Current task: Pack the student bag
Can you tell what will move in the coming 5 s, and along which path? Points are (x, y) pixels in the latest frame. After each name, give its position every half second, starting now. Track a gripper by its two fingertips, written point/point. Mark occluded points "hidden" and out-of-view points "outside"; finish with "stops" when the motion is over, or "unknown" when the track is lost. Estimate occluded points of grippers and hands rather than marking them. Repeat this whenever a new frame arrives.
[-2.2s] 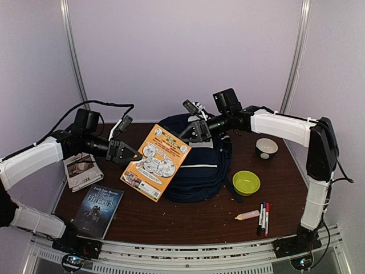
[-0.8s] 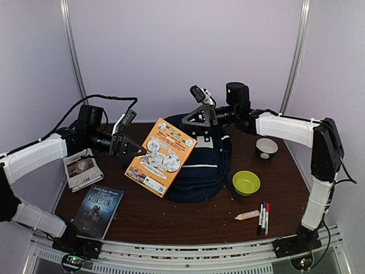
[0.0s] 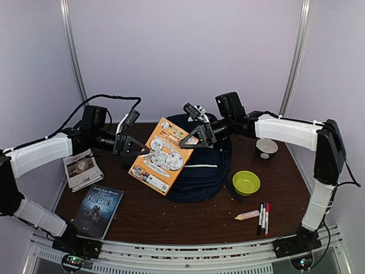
orange paperback book: (163, 156) (165, 156) (163, 157) (152, 154) (138, 150) (137, 155) (141, 163) (147, 172) (157, 170) (169, 164) (180, 159)
left gripper: (149, 150)/(148, 152) (151, 153)/(149, 155) (153, 161)/(151, 163) (146, 163)/(144, 165) (134, 159)/(132, 161) (133, 163)/(131, 165) (135, 172)/(133, 174) (137, 181)/(136, 184) (148, 177)/(147, 180) (162, 169)/(160, 171) (176, 160)/(174, 162)
right gripper: (180, 144)/(182, 147) (179, 141)/(182, 144) (182, 139)/(185, 142) (197, 146)/(200, 151) (201, 185)/(209, 186) (197, 187)/(204, 187) (194, 169)/(200, 170) (191, 147)/(196, 148) (191, 140)/(195, 141) (191, 137)/(195, 138) (192, 134)/(196, 135)

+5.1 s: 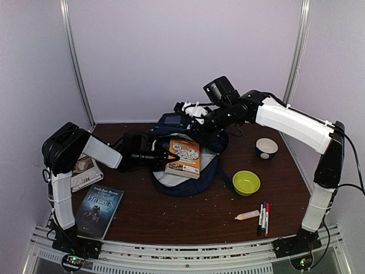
orange paperback book: (184, 157) (181, 159) (179, 161) (179, 162) (179, 162) (180, 162) (180, 158) (180, 151) (180, 149) hidden hidden
left gripper: (180, 158)/(178, 160) (174, 163)/(170, 166) (169, 169)/(163, 172) (170, 175)/(163, 178) (172, 180)/(165, 184) (175, 186)/(167, 190) (180, 183)/(169, 190) (179, 175)/(168, 183) (167, 179)/(159, 188) (139, 178)/(130, 186) (109, 180)/(96, 184)
right gripper: (192, 134)/(196, 135) (194, 134)/(198, 136) (195, 135)/(199, 136) (195, 136)/(199, 137) (194, 137)/(198, 138) (194, 138)/(198, 140) (194, 139)/(198, 140) (194, 139)/(198, 140) (194, 141)/(198, 142) (188, 156)/(197, 157) (181, 174)/(196, 173)

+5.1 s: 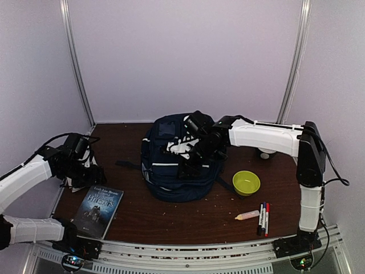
dark blue Wuthering Heights book: (98, 211) (98, 211) (100, 212) (112, 213) (124, 215) (133, 215) (139, 212) (140, 210) (140, 210) (141, 210) (144, 209)
navy backpack: (182, 158) (182, 158) (182, 158) (182, 158) (182, 158) (183, 157) (186, 152) (187, 150) stops
left gripper: (105, 180)/(91, 184) (92, 186)/(75, 197) (98, 192)/(77, 204) (110, 199)/(87, 209) (120, 205)/(96, 213) (126, 209)/(101, 216) (130, 214)/(105, 219) (128, 210)/(101, 216) (126, 203)/(101, 212) (127, 196)/(103, 208) (131, 190)/(108, 205)
right gripper: (180, 176)/(196, 175) (158, 187)/(176, 185) (154, 191)/(172, 189) (155, 197)/(173, 196) (155, 206)/(172, 205) (155, 209)/(170, 207) (157, 200)/(170, 199) (160, 193)/(175, 191) (157, 200)/(172, 197) (156, 205)/(171, 201) (159, 205)/(177, 200)

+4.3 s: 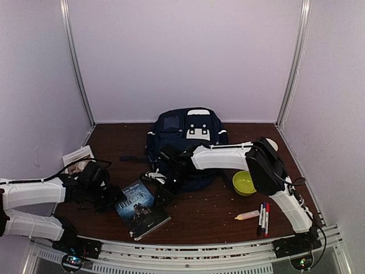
dark blue Wuthering Heights book: (140, 210) (143, 210) (144, 208) (148, 199) (158, 195) (159, 195) (159, 195) (158, 195) (157, 190) (167, 135) (171, 116)
left gripper: (125, 198)/(102, 210) (131, 191)/(107, 204) (132, 188)/(110, 205) (139, 184)/(117, 198) (147, 182)/(124, 195) (148, 182)/(125, 195) (148, 182)/(125, 195) (147, 182)/(124, 195) (133, 165)/(123, 173) (137, 147)/(129, 154) (154, 127)/(146, 136)
right gripper: (155, 205)/(169, 201) (159, 206)/(177, 201) (160, 204)/(178, 199) (160, 189)/(177, 188) (167, 178)/(180, 181) (172, 190)/(185, 189) (173, 195)/(186, 192) (168, 197)/(181, 195) (167, 190)/(175, 190) (177, 138)/(181, 141) (182, 120)/(184, 124)

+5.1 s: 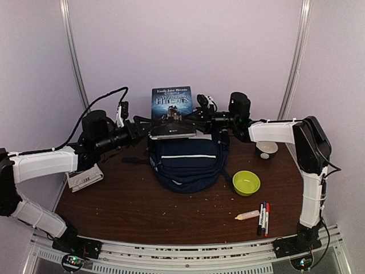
dark blue Wuthering Heights book: (172, 112) (174, 111) (174, 112) (174, 124) (158, 140) (142, 149) (136, 155) (136, 159) (137, 160) (152, 166) (168, 173)
left gripper: (160, 121)/(152, 131) (162, 120)/(156, 132) (162, 126)/(159, 131) (162, 136)/(159, 140) (146, 147)/(144, 150) (132, 155)/(129, 158) (126, 161)/(124, 164) (125, 165)/(123, 167) (126, 164)/(124, 167) (138, 170)/(135, 172) (150, 175)/(148, 178)
right gripper: (182, 117)/(185, 120) (185, 115)/(188, 119) (186, 116)/(189, 120) (191, 121)/(194, 125) (205, 136)/(212, 138) (201, 167)/(212, 168) (194, 180)/(206, 180) (191, 181)/(201, 180) (191, 169)/(197, 169) (191, 150)/(196, 151) (191, 131)/(195, 132)

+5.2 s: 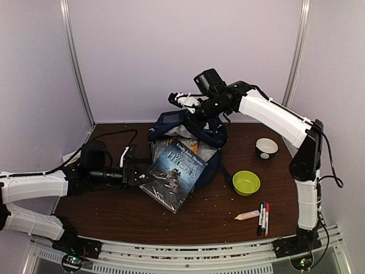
dark blue Wuthering Heights book: (173, 175) (177, 170) (177, 160) (178, 150) (181, 144) (183, 142) (182, 143) (178, 149) (180, 150) (185, 143) (181, 142)
left gripper: (155, 178)/(152, 180) (161, 172)/(159, 176) (164, 163)/(163, 166) (166, 152)/(165, 156) (169, 148)/(167, 151) (171, 145)/(169, 149) (171, 145)/(169, 149) (164, 146)/(162, 154) (166, 148)/(164, 155) (172, 144)/(168, 151) (164, 147)/(160, 155)

